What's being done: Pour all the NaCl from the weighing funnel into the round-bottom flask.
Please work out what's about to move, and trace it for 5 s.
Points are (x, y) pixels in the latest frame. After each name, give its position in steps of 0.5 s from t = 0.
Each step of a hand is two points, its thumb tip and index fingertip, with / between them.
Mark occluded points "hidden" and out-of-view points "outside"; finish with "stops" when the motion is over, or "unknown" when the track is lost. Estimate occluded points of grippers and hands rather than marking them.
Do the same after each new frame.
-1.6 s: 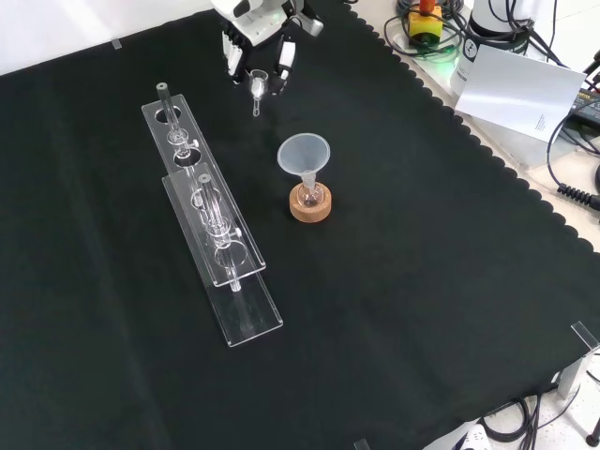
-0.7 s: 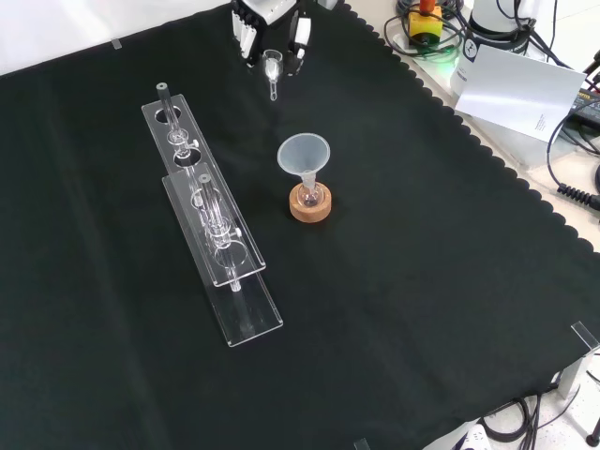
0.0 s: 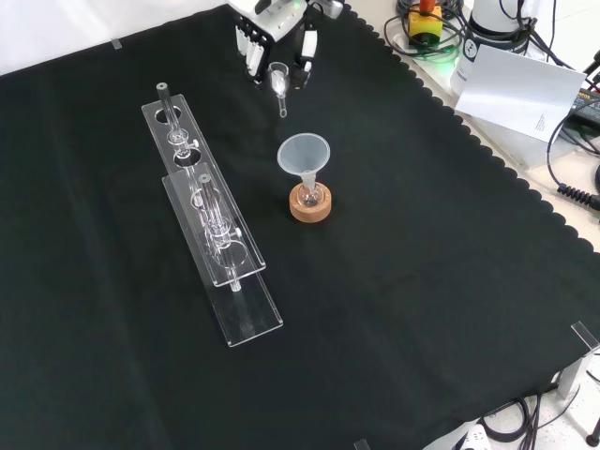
glass weighing funnel: (279, 84) (284, 91) (289, 97) (293, 98) (297, 98) (301, 100) (303, 104) (303, 106) (293, 98) (302, 107) (302, 108)
five-fingered robot hand: (298, 85)/(259, 82) (302, 91)/(263, 89) (306, 96)/(268, 95) (310, 97)/(273, 97) (314, 98)/(277, 99) (318, 99)/(281, 103) (320, 100)/(283, 107) (320, 102)/(283, 110) (310, 95)/(274, 101) (319, 102)/(282, 112) (319, 102)/(282, 112)

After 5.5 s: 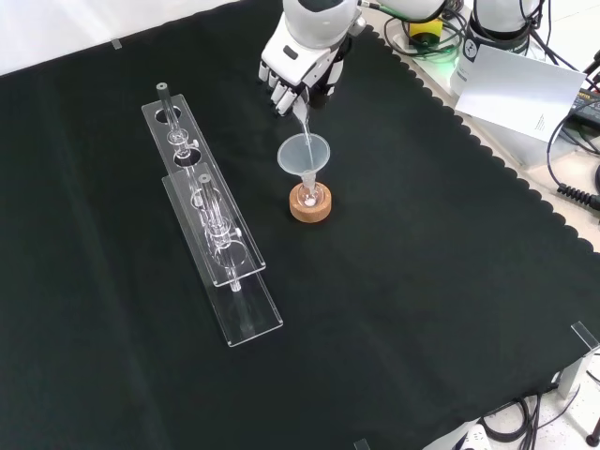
five-fingered robot hand: (319, 103)/(282, 113) (318, 104)/(283, 115) (317, 104)/(283, 115) (317, 104)/(283, 115) (318, 102)/(284, 115) (318, 100)/(286, 116) (318, 102)/(287, 120) stops

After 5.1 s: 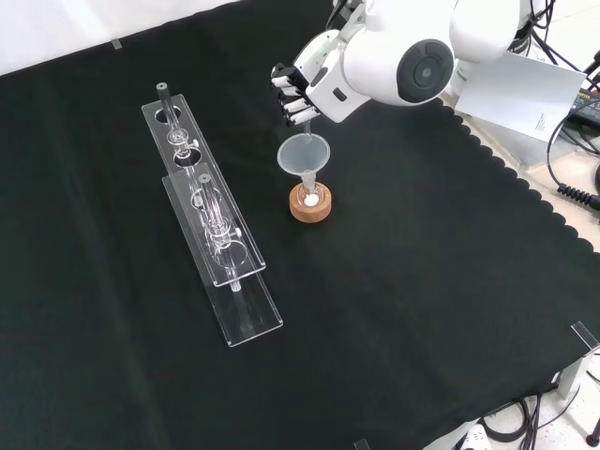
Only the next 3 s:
glass weighing funnel: (307, 113) (307, 113) (310, 114) (310, 113) (304, 108) (298, 102) (291, 96)
five-fingered robot hand: (320, 102)/(292, 123) (321, 102)/(293, 124) (323, 103)/(296, 125) (323, 102)/(296, 122) (317, 98)/(288, 115) (313, 93)/(280, 106) (308, 89)/(272, 97)

